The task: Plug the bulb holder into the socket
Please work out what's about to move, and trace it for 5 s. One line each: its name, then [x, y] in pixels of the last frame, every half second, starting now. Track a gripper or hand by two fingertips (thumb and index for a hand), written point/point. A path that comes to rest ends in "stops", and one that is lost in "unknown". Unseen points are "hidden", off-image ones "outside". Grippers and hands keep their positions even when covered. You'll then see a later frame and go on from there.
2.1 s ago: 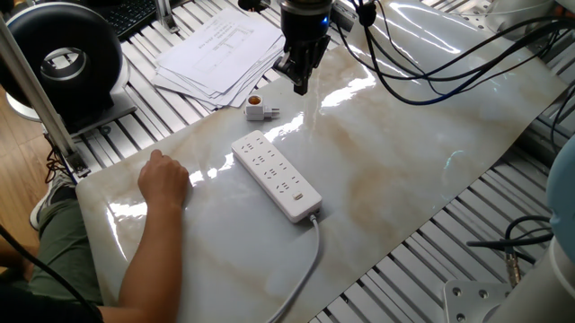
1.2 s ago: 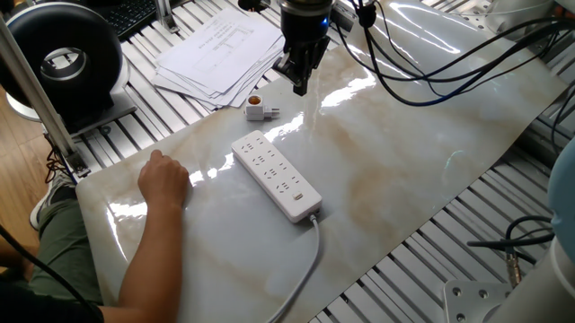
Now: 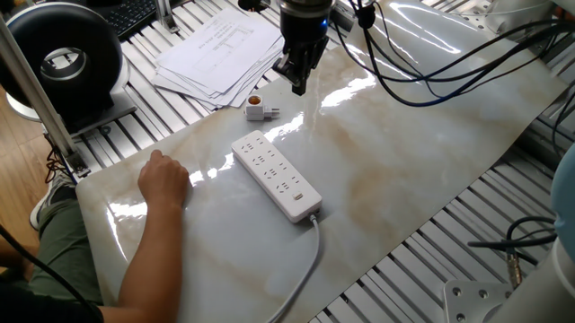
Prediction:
white bulb holder: [260, 109] [260, 109] [260, 109] [260, 109] [260, 109] [260, 109] [260, 109] [260, 107] hidden [337, 161] [344, 172]
human hand on the right: [148, 165]/[156, 151] [148, 165]/[156, 151] [148, 165]/[156, 151] [148, 165]/[156, 151] [148, 165]/[156, 151] [148, 165]/[156, 151] [147, 165]/[155, 151] [244, 106]/[251, 90] [305, 128]/[317, 113] [327, 167]/[349, 158] [331, 176]/[358, 170]
gripper: [296, 93]/[297, 93] [295, 93]/[296, 93] [296, 94]/[296, 94] [296, 96]/[296, 96] [291, 103]/[292, 102] [290, 107]/[291, 107] [291, 100]/[292, 99] [294, 99]/[295, 98] [294, 99]/[295, 97] [299, 98]/[303, 93] [290, 102]/[297, 91]

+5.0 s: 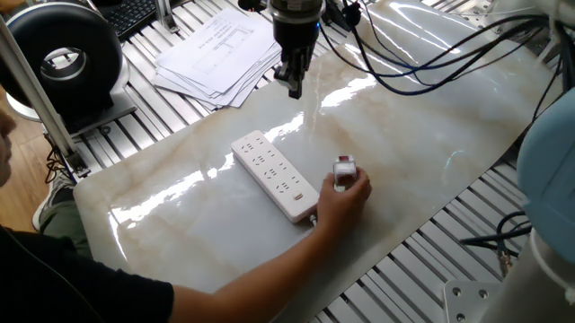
white bulb holder: [344, 172] [347, 170] [344, 170] [339, 168] [336, 166] [334, 165] stops
human hand on the right: [331, 176]/[358, 170] [332, 169]/[360, 172] [330, 170]/[357, 172] [327, 169]/[353, 168] [325, 170]/[351, 166] [324, 171]/[349, 165] [324, 171]/[349, 165] [323, 171]/[349, 165] [321, 168]/[347, 162] [325, 168]/[348, 160] [326, 170]/[349, 161]
gripper: [290, 102]/[297, 92] [292, 106]/[299, 95] [288, 111]/[300, 93] [299, 119]/[312, 103] [305, 120]/[318, 105] [330, 121]/[347, 107] [330, 132]/[348, 120] [318, 137]/[336, 125] [325, 141]/[342, 129] [332, 146]/[350, 133] [326, 152]/[344, 138]

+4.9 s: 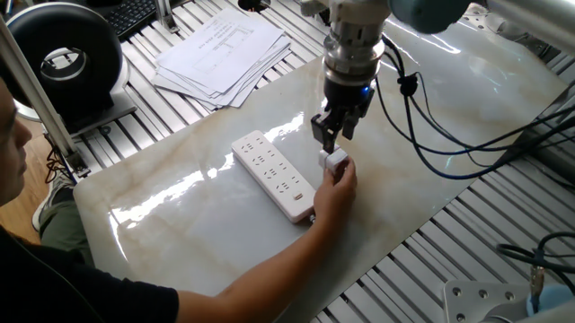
white bulb holder: [333, 161] [334, 161] [335, 161] [338, 161] [342, 163] [346, 165] [340, 155] [333, 148] [311, 143] [284, 146] [282, 142]
human hand on the right: [326, 170]/[349, 161] [327, 170]/[350, 161] [328, 170]/[351, 161] [330, 170]/[353, 161] [334, 179]/[362, 166] [338, 186]/[369, 170] [295, 200]/[318, 189] [265, 211]/[282, 201] [243, 219]/[257, 206] stops
gripper: [328, 150]/[346, 137] [325, 153]/[343, 139] [324, 157]/[343, 144] [326, 161]/[344, 149] [331, 165]/[344, 156] [343, 164]/[343, 164] [340, 160]/[341, 159] [329, 147]/[330, 147] [306, 141]/[306, 140] [288, 147]/[287, 146] [284, 142]/[284, 142]

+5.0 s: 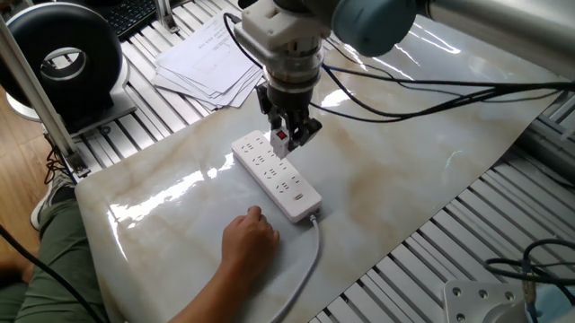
white bulb holder: [282, 142] [288, 138] [289, 135] [281, 130] [277, 130] [273, 132] [272, 133] [271, 134] stops
human hand on the left: outside outside outside outside outside outside outside outside outside [29, 271]/[47, 281] [37, 280]/[48, 287]
gripper: [284, 142]/[284, 142] [291, 138]/[290, 138] [294, 138]/[294, 137] [283, 130]/[282, 130] [276, 129]/[276, 129] [274, 131]/[274, 131] [274, 133]/[274, 132] [273, 134]/[273, 134] stops

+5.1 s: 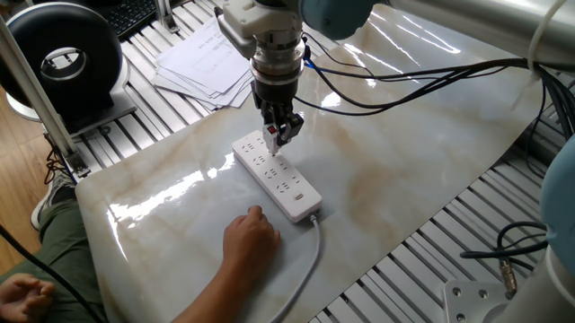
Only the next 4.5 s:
human hand on the left: [39, 283]/[49, 289] [39, 283]/[49, 289] [39, 283]/[49, 288] [39, 283]/[49, 288] [39, 283]/[49, 288] [38, 282]/[48, 287] [24, 282]/[32, 290] [20, 285]/[27, 293] [21, 283]/[28, 292] [23, 280]/[28, 290]
gripper: [274, 138]/[274, 138] [274, 139]/[274, 139] [273, 140]/[273, 139] [272, 142]/[272, 141] [284, 149]/[271, 132] [298, 137]/[282, 119] [303, 124]/[300, 119] [306, 122]/[306, 121] stops

